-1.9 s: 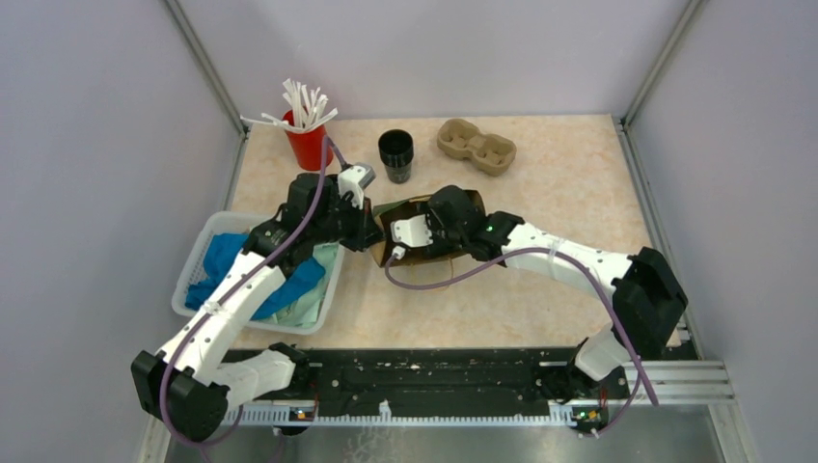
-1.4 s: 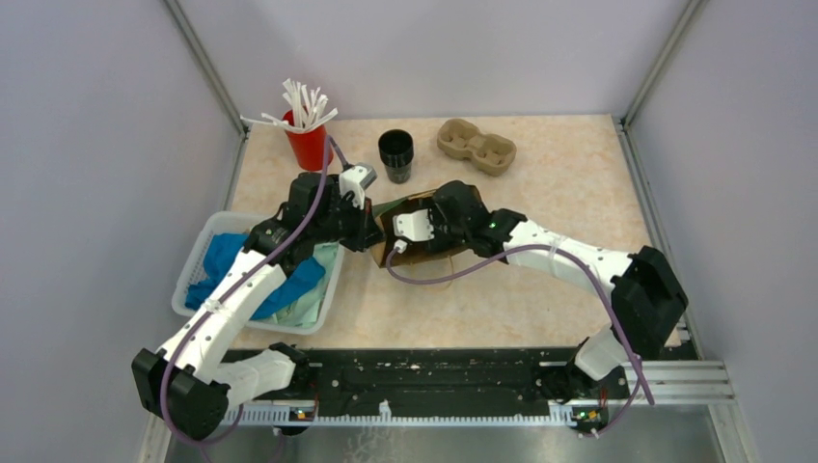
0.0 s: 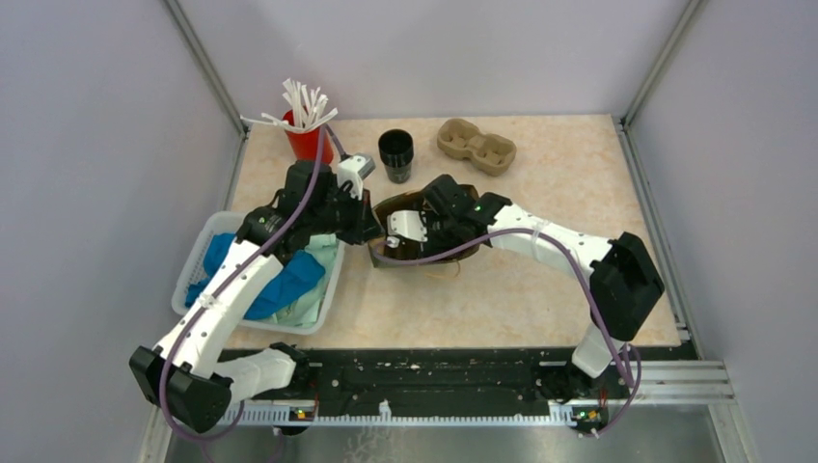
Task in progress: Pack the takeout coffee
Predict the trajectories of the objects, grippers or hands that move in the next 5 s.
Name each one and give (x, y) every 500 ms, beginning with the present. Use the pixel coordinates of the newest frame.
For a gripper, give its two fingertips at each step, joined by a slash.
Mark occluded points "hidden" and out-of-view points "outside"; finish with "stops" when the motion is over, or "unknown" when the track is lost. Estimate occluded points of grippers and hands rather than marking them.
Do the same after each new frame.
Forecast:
robot's left gripper: (384, 231)/(384, 231) (373, 222)/(385, 225) (329, 206)/(351, 210) (311, 201)/(333, 203) (311, 200)/(333, 203) (313, 201)/(333, 203) (314, 201)/(333, 203) (315, 201)/(334, 204) (316, 201)/(335, 203) (318, 201)/(338, 204) (321, 199)/(341, 200)
robot's right gripper: (439, 248)/(438, 223) (434, 253)/(434, 227) (430, 252)/(430, 227) (428, 250)/(429, 225) (430, 253)/(430, 223) (431, 255)/(431, 222) (430, 248)/(432, 212) (431, 244)/(435, 207) (429, 232)/(435, 194) (428, 223)/(437, 184) (430, 210)/(443, 171)

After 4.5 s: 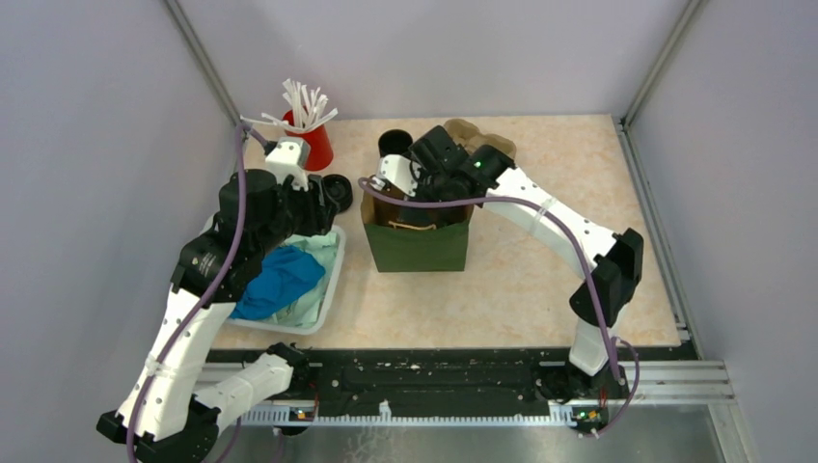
white wrapped straw: (275, 124) (275, 124) hidden hidden (275, 124) (275, 124) (275, 123) (272, 122) (277, 124) (291, 127) (334, 144)
robot's left gripper: (318, 201)/(338, 204) (322, 199)/(342, 200) (324, 166)/(356, 160) (273, 130)/(303, 111) (229, 129)/(242, 108) (240, 123)/(246, 111) (243, 110)/(244, 109) (242, 119)/(242, 119) (226, 97)/(226, 97) (239, 82)/(240, 82) (328, 113)/(328, 113)
robot's right gripper: (428, 222)/(437, 184) (429, 209)/(443, 171) (428, 180)/(456, 145) (543, 168)/(591, 145) (499, 183)/(545, 166) (488, 173)/(535, 154) (483, 171)/(528, 152) (481, 171)/(527, 152) (506, 181)/(551, 160) (501, 205)/(542, 181) (509, 209)/(549, 182)

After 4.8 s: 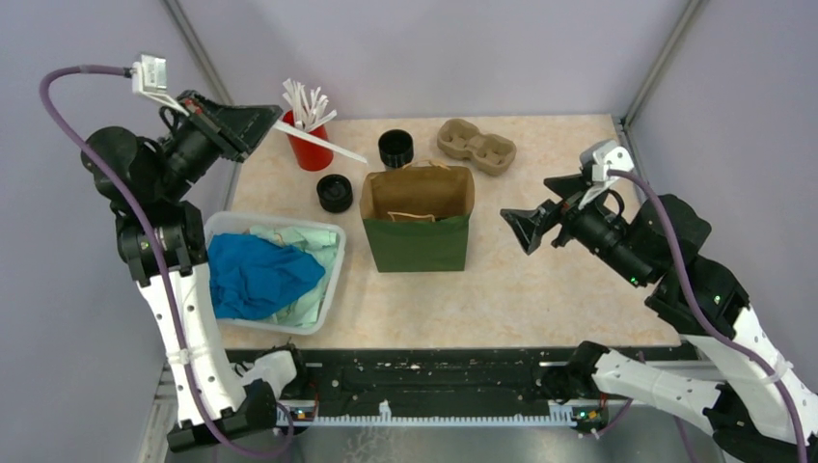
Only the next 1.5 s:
white wrapped straw: (317, 141) (369, 151) (395, 179) (381, 212)
robot's left gripper: (280, 104)/(280, 104) (357, 115)/(357, 115) (384, 137)/(386, 138) (352, 122)/(391, 128)
robot's right gripper: (503, 207)/(542, 180) (520, 212)/(560, 186) (530, 205)/(572, 186) (583, 168)/(628, 162)

